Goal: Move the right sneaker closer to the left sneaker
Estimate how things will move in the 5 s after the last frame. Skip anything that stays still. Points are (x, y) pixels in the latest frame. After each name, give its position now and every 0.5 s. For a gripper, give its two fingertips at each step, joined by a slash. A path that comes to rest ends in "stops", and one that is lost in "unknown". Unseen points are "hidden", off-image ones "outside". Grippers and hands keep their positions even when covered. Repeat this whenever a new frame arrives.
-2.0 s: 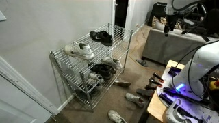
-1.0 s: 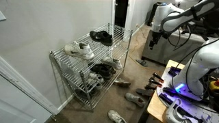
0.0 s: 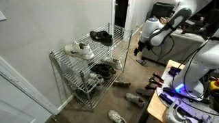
gripper: (141, 52)/(135, 55) (139, 57)/(134, 61) (139, 57)/(134, 61) (133, 61)/(128, 65) (126, 63)/(120, 66) (122, 60)/(116, 61) (121, 56)/(114, 57) (121, 58)/(114, 60) (122, 58)/(115, 61) (120, 61)/(116, 64) (119, 63)/(118, 64)

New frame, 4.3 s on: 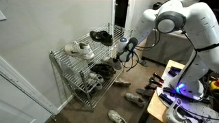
white sneaker: (112, 63) (113, 63) (114, 64) (118, 66) (127, 66) (130, 61) (132, 56) (131, 50) (124, 49) (116, 51) (109, 53)
gripper: (121, 60)/(116, 63) (120, 63)/(117, 64) (121, 65)/(120, 65) (126, 64)/(125, 64) (133, 62)/(133, 62) (139, 55)/(139, 56) (142, 49)/(141, 50) (141, 44)/(140, 45) (134, 44)/(134, 44) (126, 47)/(126, 47) (122, 52)/(122, 52)

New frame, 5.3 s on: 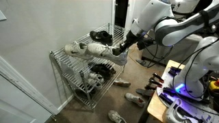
white sneaker: (107, 54) (113, 43) (111, 46) (110, 45) (104, 40) (99, 40) (98, 44) (98, 48) stops
gripper: (121, 52)/(121, 52) (124, 42)/(124, 42) (124, 43)/(123, 43) (122, 43)/(122, 43) (115, 36)/(114, 36) (109, 37)/(108, 37) (105, 41)/(104, 41) (104, 43)/(102, 43) (106, 42)/(99, 43) (108, 39)/(98, 40) (112, 37)/(103, 38)

